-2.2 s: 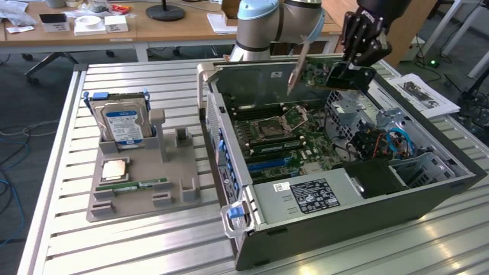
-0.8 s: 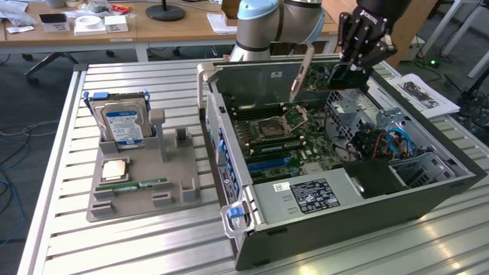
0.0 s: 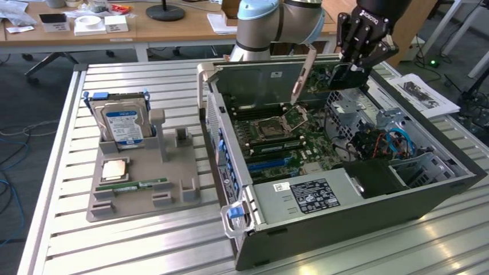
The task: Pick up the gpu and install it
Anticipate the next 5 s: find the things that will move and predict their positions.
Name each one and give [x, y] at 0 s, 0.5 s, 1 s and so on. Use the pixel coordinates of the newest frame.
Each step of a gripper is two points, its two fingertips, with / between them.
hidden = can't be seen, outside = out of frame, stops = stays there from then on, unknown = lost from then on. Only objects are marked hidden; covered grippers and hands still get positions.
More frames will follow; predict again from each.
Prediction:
graphics card with metal bracket: [331, 76] [329, 77] [328, 78] [327, 79] [327, 79] [326, 83] [324, 84] [321, 85] [318, 85] stops
gripper: [341, 73]/[346, 78] [340, 74]/[345, 79] [337, 75]/[342, 80] [337, 75]/[341, 80] [337, 75]/[341, 81] [336, 78]/[341, 83] [333, 80]/[337, 85] [329, 81]/[334, 87] [326, 82]/[330, 87] [323, 84]/[328, 89] [323, 85]/[327, 90]

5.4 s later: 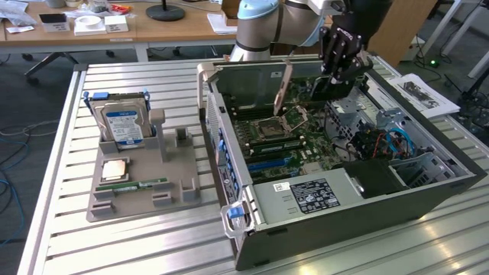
graphics card with metal bracket: [316, 89] [317, 91] [318, 93] [317, 94] [316, 97] [314, 100] [313, 102] [311, 104] [310, 105] [310, 107] [309, 109]
gripper: [323, 85]/[327, 91] [325, 88]/[329, 93] [326, 88]/[330, 94] [325, 90]/[329, 95] [324, 93]/[328, 99] [322, 96]/[326, 102] [320, 98]/[324, 104] [319, 100]/[322, 105] [318, 101]/[322, 107] [318, 103]/[321, 109] [317, 105]/[321, 111]

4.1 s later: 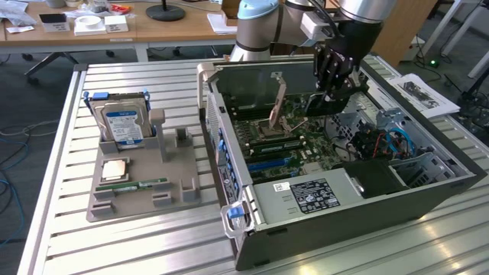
graphics card with metal bracket: [310, 105] [309, 107] [309, 109] [308, 111] [307, 113] [307, 113] [305, 115] [303, 119] [301, 122] stops
gripper: [318, 102]/[322, 107] [318, 104]/[321, 109] [317, 106]/[321, 112] [316, 109]/[319, 115] [316, 109]/[319, 115] [315, 110]/[319, 116] [314, 113]/[317, 118] [312, 116]/[315, 122] [310, 119]/[313, 125] stops

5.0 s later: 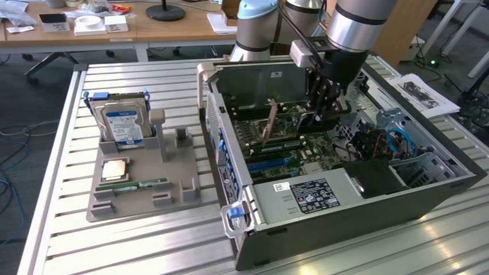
gripper: [309, 120]/[313, 126] [309, 120]/[312, 126] [306, 121]/[310, 127] [305, 121]/[308, 127] [305, 121]/[308, 127] [303, 125]/[306, 131] stops

